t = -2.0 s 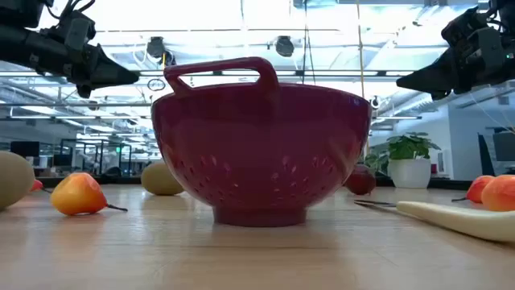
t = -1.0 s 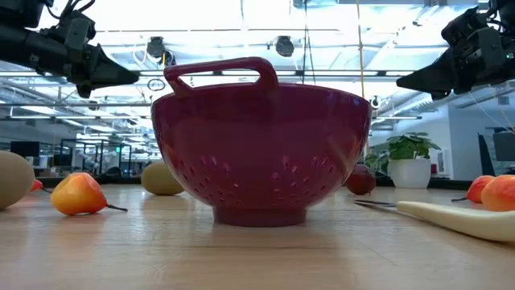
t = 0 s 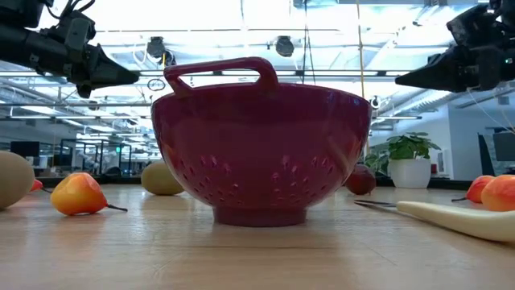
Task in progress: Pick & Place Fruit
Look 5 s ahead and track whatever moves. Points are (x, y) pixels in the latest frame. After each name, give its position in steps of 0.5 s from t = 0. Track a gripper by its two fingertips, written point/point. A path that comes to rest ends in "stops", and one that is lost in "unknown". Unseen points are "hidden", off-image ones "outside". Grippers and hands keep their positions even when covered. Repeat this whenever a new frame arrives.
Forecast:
robot's left gripper: (139, 78)/(139, 77) (139, 78)/(139, 77) (139, 79)/(139, 78) (140, 75)/(140, 74) (140, 76)/(140, 75) (140, 73)/(140, 71) (149, 51)/(148, 50) (180, 29)/(180, 29) (189, 2)/(189, 2) (187, 2)/(187, 2) (194, 11)/(194, 11)

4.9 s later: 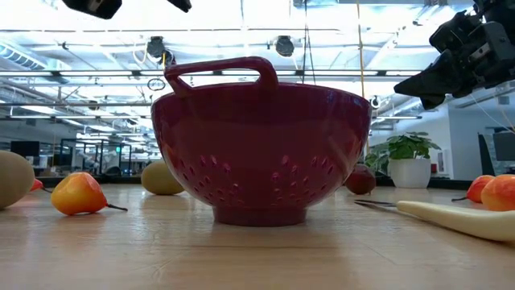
maroon colander: (262, 145) (262, 145) (262, 145) (262, 145) (262, 145) (262, 145) (262, 145) (262, 145) (257, 123) (248, 85) (240, 48)
robot's left gripper: (189, 9)/(189, 9) (197, 36)/(197, 36) (178, 60)/(178, 60) (172, 70)/(173, 70) (156, 80)/(186, 66) (150, 113)/(194, 94) (149, 137)/(195, 121) (151, 153)/(198, 138) (160, 160)/(182, 153) (171, 156)/(172, 156) (172, 89)/(172, 89)

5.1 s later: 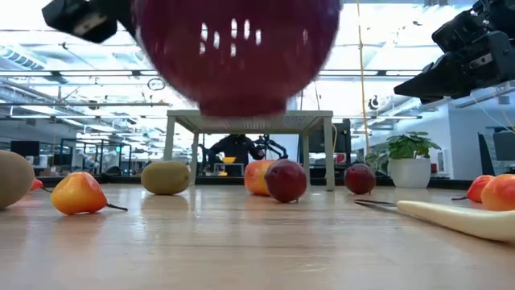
maroon colander: (238, 40) (255, 21) (272, 1) (269, 28) (255, 46) (238, 62) (235, 64) (239, 74) (235, 84) (234, 87) (233, 87)
robot's left gripper: (173, 69)/(173, 69) (181, 23)/(181, 23) (237, 11)/(237, 11) (242, 41)/(242, 41) (224, 56)/(224, 56) (213, 68)/(213, 68) (211, 69)/(211, 69) (217, 80)/(217, 80) (213, 83)/(213, 83) (210, 88)/(210, 88) (210, 89)/(210, 89)

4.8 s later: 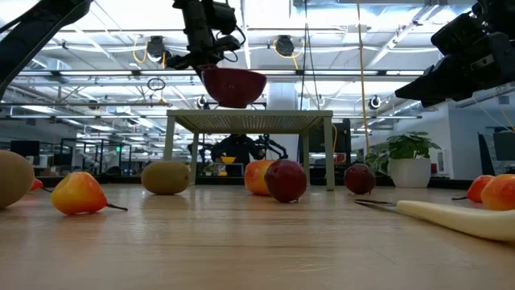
robot's left gripper: (210, 89)/(210, 89) (209, 91)/(209, 91) (212, 93)/(212, 93) (212, 101)/(212, 101) (209, 101)/(209, 101) (207, 102)/(207, 102) (207, 102)/(207, 102) (202, 105)/(208, 102) (198, 103)/(207, 99) (189, 80)/(199, 75) (182, 59)/(192, 54)

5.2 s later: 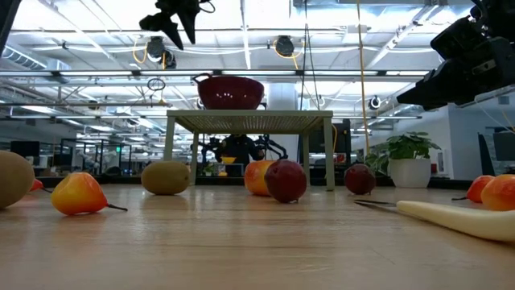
robot's left gripper: (183, 51)/(194, 45) (192, 30)/(202, 20) (192, 7)/outside outside outside outside outside outside/(36, 11) outside/(25, 25) outside/(34, 27) outside/(39, 27)

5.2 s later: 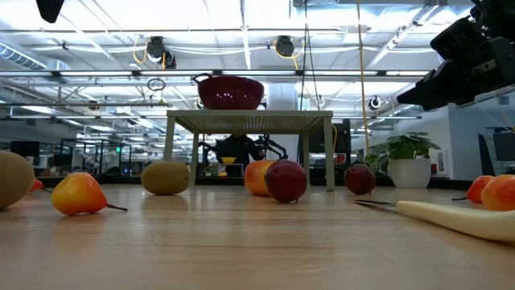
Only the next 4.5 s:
brown kiwi: (3, 180) (3, 180) (3, 180) (3, 180) (3, 180) (2, 179) (1, 179) (8, 176) (46, 164) (119, 114)
robot's left gripper: outside/(39, 27) outside/(37, 66) outside/(27, 121) outside/(34, 146) outside/(20, 178) outside/(13, 203) outside outside (46, 183)/(75, 178) (136, 133)/(159, 114)

